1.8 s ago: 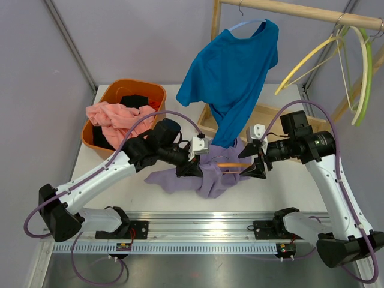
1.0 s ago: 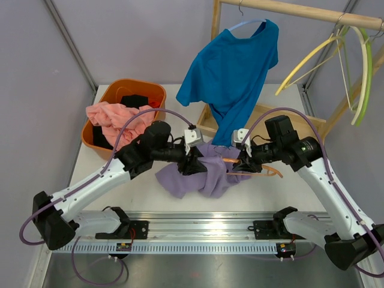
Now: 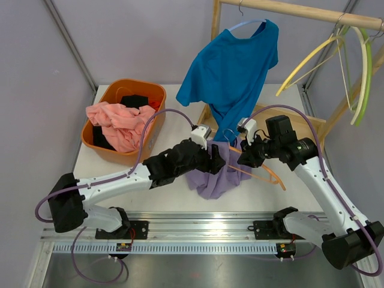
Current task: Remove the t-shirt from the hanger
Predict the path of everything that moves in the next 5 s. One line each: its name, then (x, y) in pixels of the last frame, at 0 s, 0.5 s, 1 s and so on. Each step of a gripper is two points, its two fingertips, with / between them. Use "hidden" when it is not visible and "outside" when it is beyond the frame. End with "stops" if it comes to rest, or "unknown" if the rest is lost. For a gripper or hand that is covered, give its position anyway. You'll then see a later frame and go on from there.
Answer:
orange hanger: (239, 160) (239, 160) (242, 162) (247, 151) (243, 159) (233, 167) (226, 172) (225, 172) (223, 172) (223, 172) (213, 159)
robot's left gripper: (211, 157)/(225, 162) (221, 153)/(221, 153) (194, 145)/(194, 145) (176, 155)/(176, 155) (172, 154)/(187, 162) (175, 154)/(183, 178) (193, 168)/(193, 184) (191, 175)/(191, 183) (187, 175)/(187, 182) (186, 177)/(186, 179) (182, 186)/(182, 188)
robot's right gripper: (239, 161)/(240, 160) (239, 162)/(240, 161) (242, 165)/(243, 164) (252, 155)/(253, 153) (251, 161)/(252, 159) (241, 170)/(241, 168) (237, 174)/(237, 172) (236, 174)/(236, 172) (235, 173)/(235, 171) (236, 175)/(235, 173) (237, 171)/(238, 155)

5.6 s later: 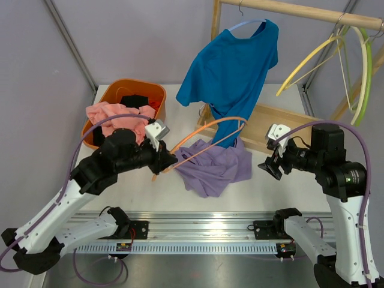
orange hanger: (200, 141) (236, 96) (273, 59) (276, 47) (269, 50) (262, 52) (261, 53) (261, 53) (260, 53) (264, 53) (283, 48)
robot's left gripper: (176, 158)/(178, 159) (210, 110)/(212, 111) (249, 81)/(250, 82) (256, 69)/(258, 70) (249, 72)/(251, 74) (238, 75)/(240, 76) (239, 75)/(241, 76) (241, 75)/(243, 76) (242, 76)/(244, 77) (232, 75)/(247, 82) (187, 92)/(207, 103)
robot's right gripper: (259, 164)/(267, 147) (250, 191)/(254, 174) (248, 189)/(252, 172) (248, 190)/(252, 172) (254, 163)/(261, 143) (255, 75)/(268, 75) (249, 55)/(254, 59) (248, 50)/(252, 55) (239, 59)/(239, 60) (244, 57)/(244, 57) (267, 45)/(267, 45)

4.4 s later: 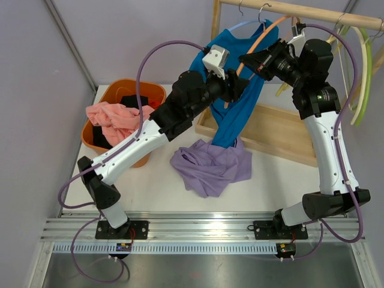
purple t-shirt: (212, 167) (212, 167) (212, 167) (212, 167) (212, 167) (212, 167) (213, 167) (213, 164) (189, 147) (126, 91) (119, 82)
orange hanger: (261, 54) (283, 48) (285, 49) (282, 52) (285, 56) (289, 57) (291, 59) stops
teal t-shirt: (230, 78) (230, 78) (230, 78) (230, 78) (230, 78) (230, 78) (230, 78) (229, 78) (226, 80) (222, 83) (223, 83)
robot's left gripper: (237, 75)/(248, 80) (191, 85)/(212, 97) (166, 124)/(186, 135) (168, 142)/(188, 149) (173, 159)/(192, 163) (182, 170)/(201, 177) (192, 171)/(210, 178) (205, 176)/(205, 176) (182, 143)/(182, 144) (118, 47)/(119, 46) (99, 41)/(100, 41)
robot's right gripper: (241, 58)/(241, 58) (264, 46)/(264, 46) (269, 44)/(269, 44) (273, 39)/(273, 49) (273, 53)/(281, 61) (257, 121)/(267, 103) (249, 163)/(256, 149) (248, 177)/(252, 160) stops

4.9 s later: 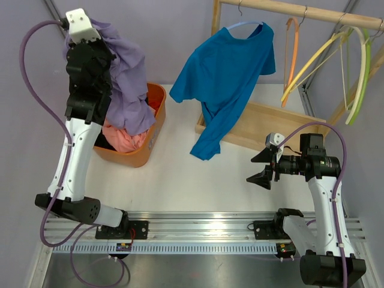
purple t-shirt: (117, 78) (131, 107) stops
teal t-shirt: (223, 83) (223, 83) (223, 83) (223, 83) (223, 83) (223, 83) (224, 83) (227, 83) (234, 84) (240, 85) (248, 85)
light blue hanger: (234, 35) (234, 35) (234, 35) (234, 35) (234, 35) (234, 35) (235, 35) (240, 36) (246, 37) (253, 39) (262, 36)
robot's left gripper: (97, 36)/(98, 36) (129, 107)/(129, 107) (123, 113)/(142, 106) (126, 100)/(145, 97) (173, 50)/(191, 64) (203, 38)/(219, 49) (206, 40)/(215, 47) (213, 47)/(214, 49) (220, 50)/(222, 52) (228, 53)/(230, 54) (234, 48)/(236, 50)
robot's right gripper: (247, 179)/(251, 161) (248, 180)/(252, 161) (250, 175)/(254, 156) (250, 171)/(256, 152) (248, 171)/(253, 154) (247, 174)/(252, 157) (247, 175)/(252, 157) (247, 175)/(252, 157) (251, 164)/(256, 144) (252, 155)/(259, 136) (252, 150)/(259, 132)

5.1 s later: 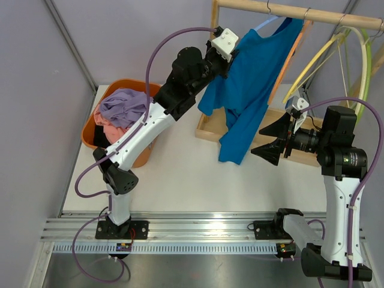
teal t-shirt: (250, 84) (244, 90) (232, 100) (205, 137) (202, 167) (206, 174) (209, 174) (216, 176) (235, 173) stops
light blue hanger: (265, 35) (258, 41) (243, 56) (208, 116) (217, 162) (222, 168) (224, 168) (230, 163) (236, 155) stops
robot's left gripper: (236, 47)/(238, 49) (230, 56)/(232, 58) (214, 69)/(216, 71) (181, 122)/(183, 124) (181, 164)/(182, 166) (189, 168)/(189, 170) (190, 168)/(190, 170) (186, 147)/(192, 158) (194, 141)/(206, 146) (216, 148)/(230, 150) (222, 149)/(223, 149)
robot's right gripper: (252, 150)/(259, 132) (252, 150)/(259, 132) (252, 150)/(259, 132) (252, 156)/(256, 137) (242, 165)/(241, 142) (241, 179)/(239, 160) (241, 175)/(241, 173) (245, 170)/(246, 168) (250, 161)/(252, 159) stops

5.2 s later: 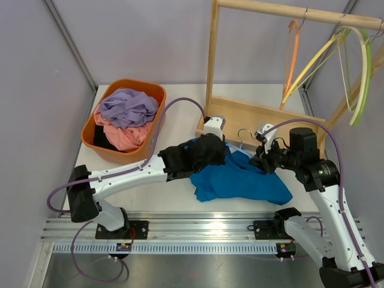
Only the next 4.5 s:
teal t-shirt: (235, 173) (233, 172) (232, 172) (227, 176) (223, 179) (220, 181) (217, 182) (219, 174) (223, 175) (218, 173)
light blue hanger: (236, 154) (235, 156) (232, 158) (232, 164) (232, 168) (230, 167) (228, 163) (225, 149) (228, 148) (221, 149)
robot's left gripper: (226, 151)/(226, 151) (241, 154)/(248, 158) (211, 148)/(227, 167) (202, 145)/(210, 172) (216, 159)/(218, 175) (221, 173)/(221, 175) (206, 170)/(207, 171) (206, 162)/(207, 162) stops
robot's right gripper: (250, 161)/(251, 159) (246, 160)/(247, 159) (242, 162)/(243, 160) (241, 169)/(241, 167) (239, 172)/(239, 170) (239, 172)/(239, 170) (236, 154)/(241, 139) (235, 148)/(245, 138) (235, 140)/(241, 136) (242, 135)/(242, 135)

